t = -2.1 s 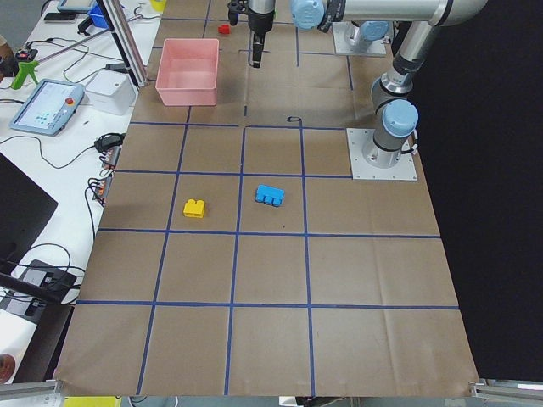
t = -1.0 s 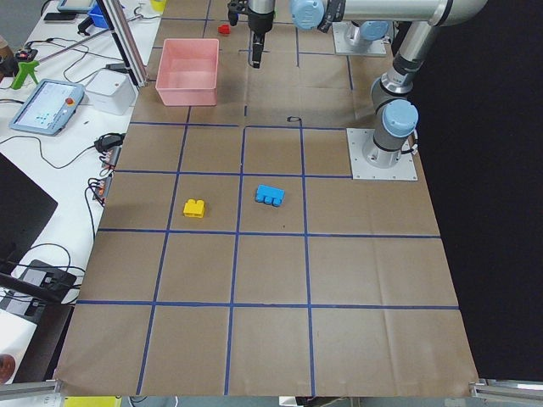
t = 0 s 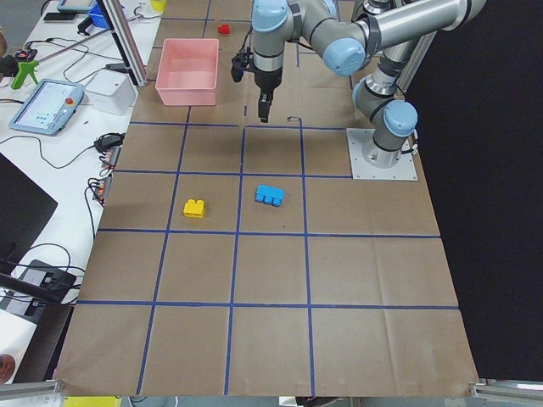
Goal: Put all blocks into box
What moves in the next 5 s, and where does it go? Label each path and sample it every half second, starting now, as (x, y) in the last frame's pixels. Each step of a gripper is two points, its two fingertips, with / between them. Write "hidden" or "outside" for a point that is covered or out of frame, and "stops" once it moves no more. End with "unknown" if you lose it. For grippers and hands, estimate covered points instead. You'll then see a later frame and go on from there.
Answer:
blue block: (270, 196) (270, 196) (270, 196) (270, 196) (270, 196) (270, 196) (270, 196) (271, 198) (271, 199) (250, 169) (229, 138)
robot's left gripper: (265, 124)/(270, 103) (288, 177)/(294, 152) (272, 176)/(277, 153) (265, 182)/(270, 161) (263, 193)/(271, 173) (259, 203)/(269, 183) (260, 205)/(269, 186) (262, 203)/(268, 189) (262, 204)/(268, 192) (249, 190)/(255, 177) (222, 148)/(226, 133)
robot's right gripper: outside outside outside outside (269, 4)/outside (269, 8)/outside (271, 13)/(272, 5) (273, 17)/(274, 9) (275, 16)/(275, 9) (271, 1)/outside outside

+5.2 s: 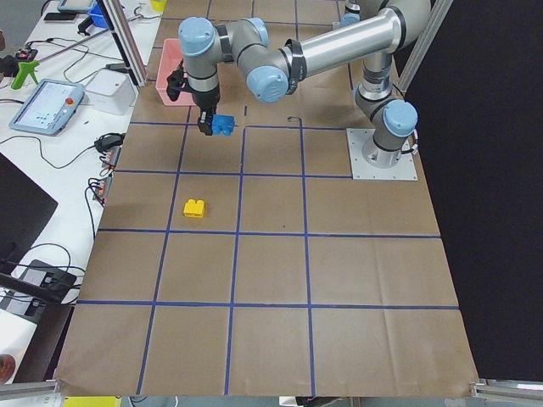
blue block: (220, 125) (190, 81) (188, 60) (191, 68) (194, 79) (196, 85) stops
robot's left gripper: (209, 133)/(212, 118) (183, 91)/(184, 78) (184, 68)/(183, 57) (187, 73)/(185, 62) (184, 75)/(182, 60) (173, 87)/(171, 69) (169, 127)/(171, 106) (181, 176)/(185, 152) (187, 199)/(191, 175) (187, 206)/(191, 184) (194, 213)/(198, 192)
robot's right gripper: outside outside (228, 6)/(227, 4) (213, 17)/(212, 17) (200, 27)/(198, 27) (197, 33)/(196, 34) (207, 30)/(207, 32) (215, 7)/(215, 2) (219, 6)/outside (224, 25)/(225, 15) (228, 34)/(229, 25)

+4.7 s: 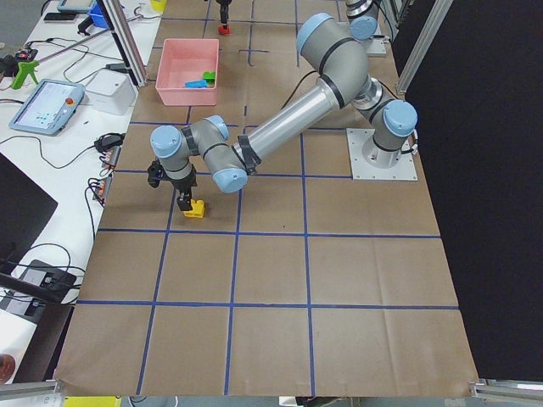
yellow block: (194, 209) (194, 209) (194, 209) (194, 206) (190, 193) (187, 180) (186, 149) (187, 114) (187, 78) (190, 74) (193, 86)
red block: (224, 29) (224, 29) (222, 22) (217, 15) (202, 23) (187, 32) (187, 44) (190, 58) (193, 72) (194, 76) (194, 76)
robot's left gripper: (191, 209)/(195, 187) (194, 215)/(198, 194) (196, 217)/(199, 197) (197, 215)/(199, 201) (193, 213)/(196, 199) (189, 191)/(192, 176) (179, 149)/(181, 135) (181, 95)/(181, 83) (189, 70)/(189, 60) (193, 80)/(192, 70) (190, 73)/(189, 58)
robot's right gripper: (227, 30)/(229, 21) (228, 35)/(229, 26) (227, 32)/(228, 28) (226, 14)/(227, 10) (211, 14)/(213, 13) (190, 35)/(192, 34) (189, 41)/(192, 39) (200, 33)/(202, 29) (224, 0)/outside outside outside

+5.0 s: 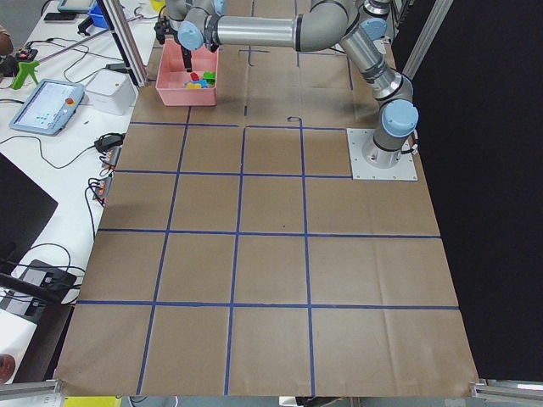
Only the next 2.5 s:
robot's left gripper: (190, 72)/(189, 56) (200, 67)/(200, 49) (238, 73)/(240, 55) (248, 68)/(250, 51) stops

